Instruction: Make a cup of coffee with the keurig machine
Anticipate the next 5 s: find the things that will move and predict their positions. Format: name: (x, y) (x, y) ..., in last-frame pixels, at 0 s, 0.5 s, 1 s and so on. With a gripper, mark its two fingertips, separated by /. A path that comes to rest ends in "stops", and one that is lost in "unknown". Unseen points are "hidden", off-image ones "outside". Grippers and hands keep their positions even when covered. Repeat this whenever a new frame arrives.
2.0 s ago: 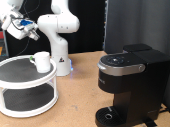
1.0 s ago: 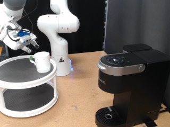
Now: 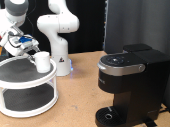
white mug: (42, 62) (42, 62) (42, 62) (43, 56) (45, 49) (47, 44) (53, 51) (63, 57) (77, 62) (79, 68) (81, 80)
robot gripper: (31, 59)/(41, 54) (31, 61)/(38, 55) (31, 61)/(35, 58) (33, 55)/(36, 53) (35, 48)/(37, 46) (38, 44)/(39, 42) (43, 50)/(44, 49) (53, 56)/(55, 54) (66, 61)/(68, 59) (68, 66)/(70, 64) (71, 77)/(73, 76)

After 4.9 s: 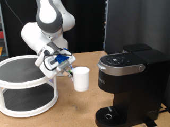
white mug: (80, 79) (84, 85) (87, 92) (94, 95) (102, 99) (107, 102) (108, 106) (108, 108) stops
robot gripper: (71, 76)/(72, 74) (74, 83)/(75, 81) (77, 89)/(78, 87) (84, 92)/(86, 90) (92, 95)/(93, 93) (97, 98)/(99, 96) (99, 103)/(100, 100) (96, 106)/(101, 100) (89, 104)/(97, 95) (80, 98)/(89, 89) (77, 94)/(87, 84)

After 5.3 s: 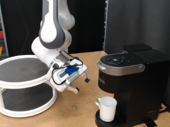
robot gripper: (78, 91)/(88, 81) (78, 76)/(88, 66) (83, 63)/(92, 52) (87, 50)/(96, 38) (93, 42)/(98, 32) (99, 42)/(99, 36) (106, 35)/(107, 28) (111, 31)/(114, 20) (109, 37)/(110, 27) (106, 43)/(102, 35) (103, 48)/(95, 42)

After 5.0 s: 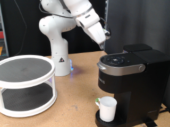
robot gripper: (103, 48)/(95, 42) (103, 46)/(93, 42) (110, 40)/(98, 38) (109, 40)/(96, 36) (117, 37)/(104, 31) (123, 36)/(110, 30) (127, 33)/(115, 27) (130, 35)/(117, 28) (131, 38)/(118, 32) (126, 47)/(117, 43) (121, 52)/(118, 51)

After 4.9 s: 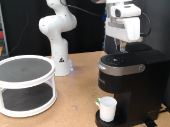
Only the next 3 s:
robot gripper: (122, 51)/(119, 50) (118, 57)/(116, 55) (116, 60)/(114, 59) (116, 61)/(114, 60) (114, 61)/(112, 60) (113, 61)/(111, 60) (116, 60)/(114, 59)

